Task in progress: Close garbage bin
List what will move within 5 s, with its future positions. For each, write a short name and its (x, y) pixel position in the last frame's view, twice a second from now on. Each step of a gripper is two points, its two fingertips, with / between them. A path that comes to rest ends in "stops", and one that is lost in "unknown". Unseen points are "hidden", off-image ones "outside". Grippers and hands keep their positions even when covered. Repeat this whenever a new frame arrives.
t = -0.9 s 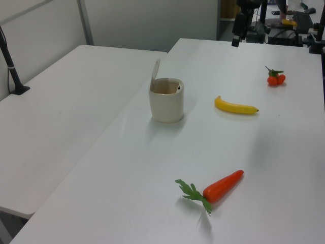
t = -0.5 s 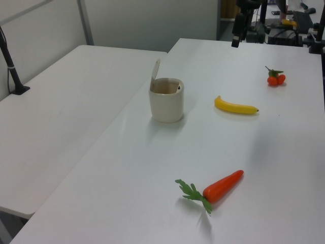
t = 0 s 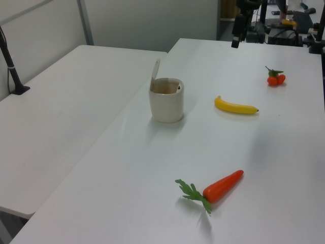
gripper: (241, 41)/(234, 48) (246, 40)/(239, 47) (244, 42)/(239, 49) (235, 47)/(233, 51) (222, 48)/(222, 48) (201, 41)/(200, 41) (175, 39)/(175, 39) (159, 43)/(159, 43) (154, 53)/(154, 53) (153, 56)/(153, 56) (156, 64)/(156, 64)

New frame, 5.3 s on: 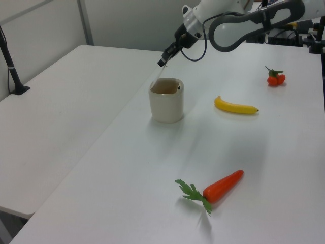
white garbage bin lid: (158, 77) (162, 81) (165, 85) stops
gripper: (160, 65)/(160, 65) (168, 73)/(168, 73) (175, 83)/(175, 83) (176, 85)/(176, 85) (176, 84)/(176, 84) (183, 72)/(183, 72) (219, 48)/(215, 50) (243, 34)/(233, 39) (251, 34)/(241, 40) (243, 38)/(237, 45) (243, 37)/(238, 45)

